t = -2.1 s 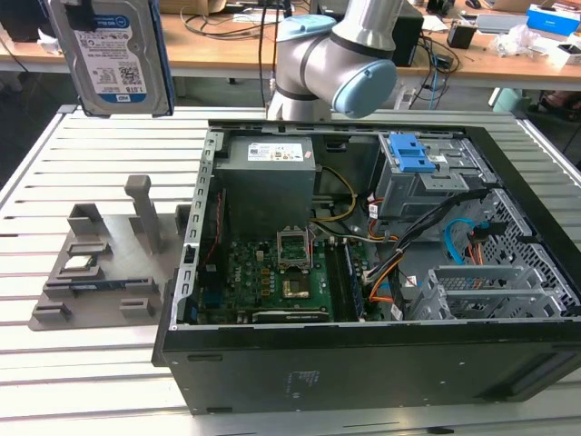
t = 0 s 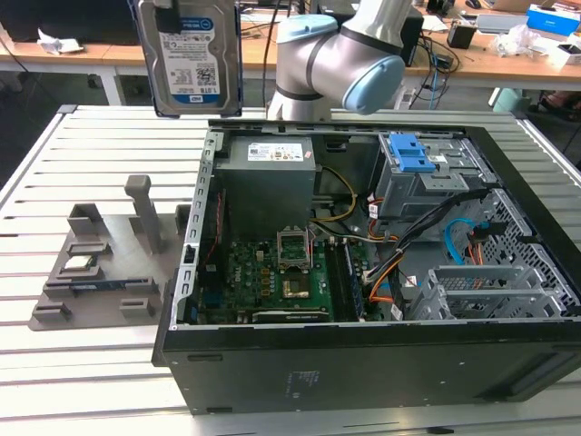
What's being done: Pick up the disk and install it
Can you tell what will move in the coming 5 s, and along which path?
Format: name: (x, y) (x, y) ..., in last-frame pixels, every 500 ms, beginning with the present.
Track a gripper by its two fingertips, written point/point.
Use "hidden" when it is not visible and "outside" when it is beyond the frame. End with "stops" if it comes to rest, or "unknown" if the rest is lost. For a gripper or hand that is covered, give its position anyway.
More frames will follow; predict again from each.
hard disk in blue caddy: (190, 53) (215, 53) (237, 53) (253, 53) (269, 54) (285, 54) (301, 54) (317, 54) (333, 55) (353, 55) (361, 56)
black robot gripper: (170, 32)/(175, 23) (197, 33)/(201, 24) (221, 34)/(223, 25) (236, 34)/(239, 25) (253, 35)/(254, 26) (270, 35)/(271, 26) (287, 35)/(287, 26) (303, 36)/(303, 27) (321, 36)/(320, 27) (343, 37)/(340, 28) (351, 38)/(348, 29)

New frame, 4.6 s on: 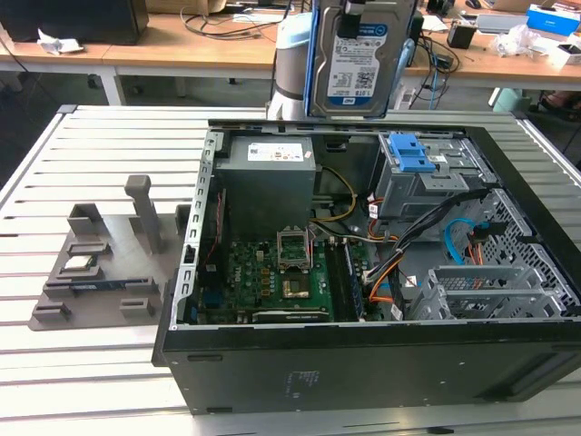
hard disk in blue caddy: (357, 55) (362, 57) (366, 58) (367, 60) (368, 62) (369, 64) (371, 67) (373, 69) (374, 71) (376, 74) (378, 77)
black robot gripper: (347, 37)/(344, 28) (352, 38)/(349, 29) (357, 40)/(354, 31) (357, 43)/(355, 33) (358, 45)/(356, 36) (360, 47)/(357, 38) (360, 50)/(357, 40) (361, 52)/(358, 43) (362, 55)/(359, 45) (364, 58)/(360, 49) (366, 62)/(362, 52)

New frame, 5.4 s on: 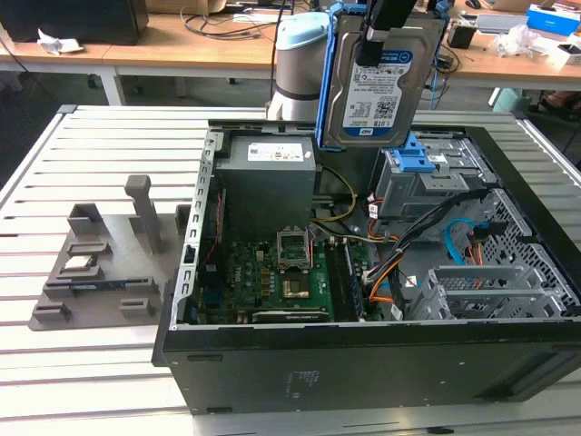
hard disk in blue caddy: (379, 80) (381, 83) (382, 85) (384, 88) (386, 91) (387, 94) (389, 98) (391, 101) (393, 105) (394, 110) (396, 114)
black robot gripper: (367, 64)/(363, 54) (368, 68)/(364, 58) (369, 71)/(366, 61) (371, 74)/(367, 64) (372, 77)/(368, 67) (374, 81)/(369, 70) (376, 86)/(372, 75) (378, 91)/(374, 80) (380, 96)/(375, 84) (382, 101)/(377, 89) (384, 105)/(379, 94)

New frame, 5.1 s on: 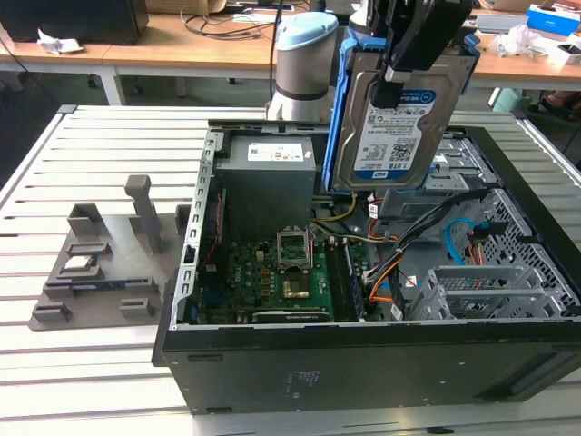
hard disk in blue caddy: (397, 114) (400, 121) (404, 127) (406, 133) (409, 139) (412, 145) (415, 151) (418, 159) (422, 167) (430, 173) (438, 180)
black robot gripper: (384, 106)/(379, 94) (387, 113)/(381, 100) (390, 120)/(385, 107) (393, 126)/(387, 113) (395, 133)/(389, 120) (399, 141)/(392, 127) (401, 147)/(395, 132) (405, 155)/(398, 141) (409, 166)/(402, 151) (419, 173)/(411, 157) (428, 180)/(419, 164)

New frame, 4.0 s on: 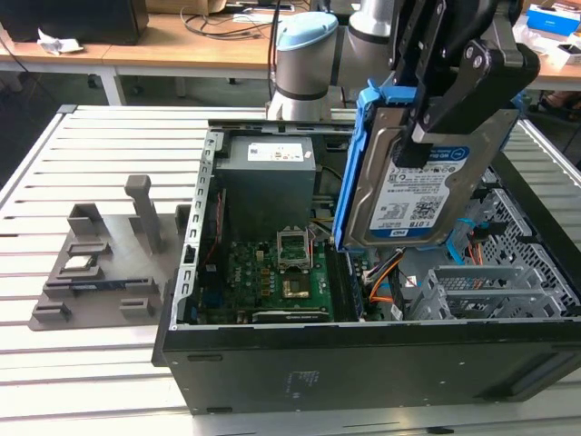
hard disk in blue caddy: (422, 167) (430, 173) (438, 180) (445, 186) (453, 193) (461, 193) (470, 193) (479, 194) (487, 195) (504, 196) (521, 197)
black robot gripper: (409, 166)/(402, 151) (419, 173)/(411, 157) (428, 180)/(419, 164) (437, 187)/(427, 171) (446, 194)/(436, 177) (456, 195)/(445, 178) (466, 196)/(455, 179) (476, 197)/(464, 180) (485, 198)/(472, 181) (504, 199)/(490, 182) (521, 200)/(507, 183)

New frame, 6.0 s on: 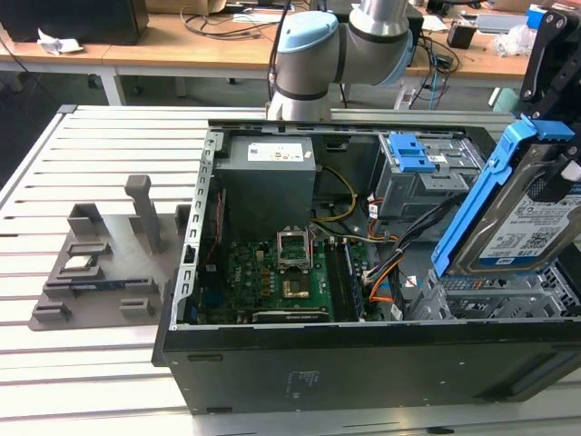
hard disk in blue caddy: (542, 199) (545, 207) (548, 214) (548, 215) (548, 216) (548, 217) (544, 221) (537, 228) (531, 234) (525, 242) (519, 250)
black robot gripper: (546, 201)/(529, 183) (548, 210)/(532, 192) (551, 217)/(534, 198) (551, 218)/(535, 199) (551, 217)/(535, 199) (550, 218)/(534, 200) (545, 223)/(530, 205) (538, 229)/(523, 211) (531, 234)/(517, 217) (525, 242)/(511, 225) (518, 250)/(505, 233)

